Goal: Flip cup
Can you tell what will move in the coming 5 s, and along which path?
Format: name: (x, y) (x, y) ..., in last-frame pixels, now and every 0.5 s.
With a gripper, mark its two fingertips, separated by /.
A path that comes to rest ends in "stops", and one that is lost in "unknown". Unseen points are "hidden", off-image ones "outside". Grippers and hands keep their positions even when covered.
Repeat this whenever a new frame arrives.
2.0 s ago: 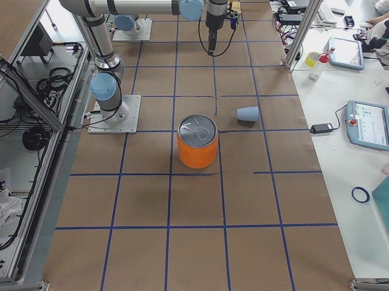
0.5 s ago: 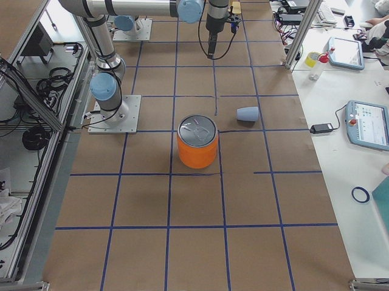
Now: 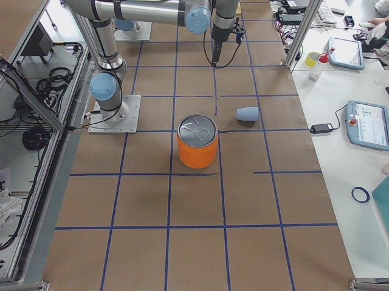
light blue cup: (248, 114) (248, 114) (248, 114) (248, 114) (248, 114) (248, 104) (247, 87) (246, 72) (239, 61) (233, 50) (229, 50)
robot's right gripper: (216, 54)/(214, 67) (230, 77)/(226, 90) (243, 92)/(240, 105) (245, 102)/(243, 114) (246, 110)/(244, 122) (250, 113)/(249, 123) (253, 100)/(254, 110) (244, 67)/(251, 74) (231, 51)/(241, 54) (227, 50)/(239, 47) (224, 52)/(234, 48)

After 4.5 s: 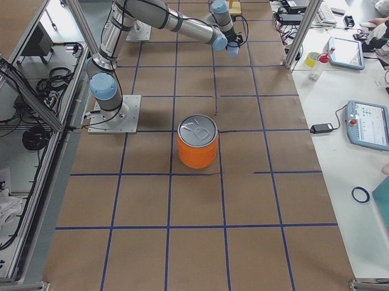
light blue cup: (233, 50) (229, 50) (225, 51) (223, 52) (223, 52) (222, 52) (222, 52) (222, 51) (221, 49) (225, 42) (231, 34)
robot's left gripper: outside outside outside outside outside outside (220, 12)/(221, 15) (225, 29)/(227, 30) (223, 42)/(226, 42) (223, 48)/(225, 47) (229, 40)/(229, 40)
robot's right gripper: (227, 50)/(239, 47) (224, 52)/(234, 48) (219, 52)/(230, 49) (217, 52)/(228, 49) (216, 51)/(229, 48) (222, 44)/(236, 43) (232, 43)/(243, 50) (225, 46)/(231, 57) (224, 48)/(227, 61) (226, 50)/(227, 64) (219, 47)/(220, 60)

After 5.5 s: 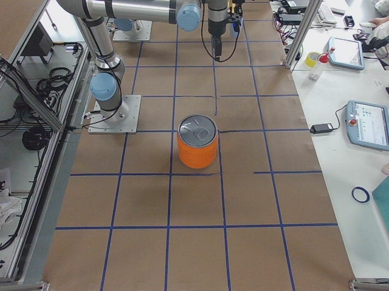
robot's left gripper: (237, 27)/(237, 27) (241, 21)/(241, 21) (238, 24)/(238, 24) (234, 26)/(234, 27) (233, 25)/(233, 26) (233, 21)/(232, 26) (229, 5)/(227, 14) outside outside outside outside

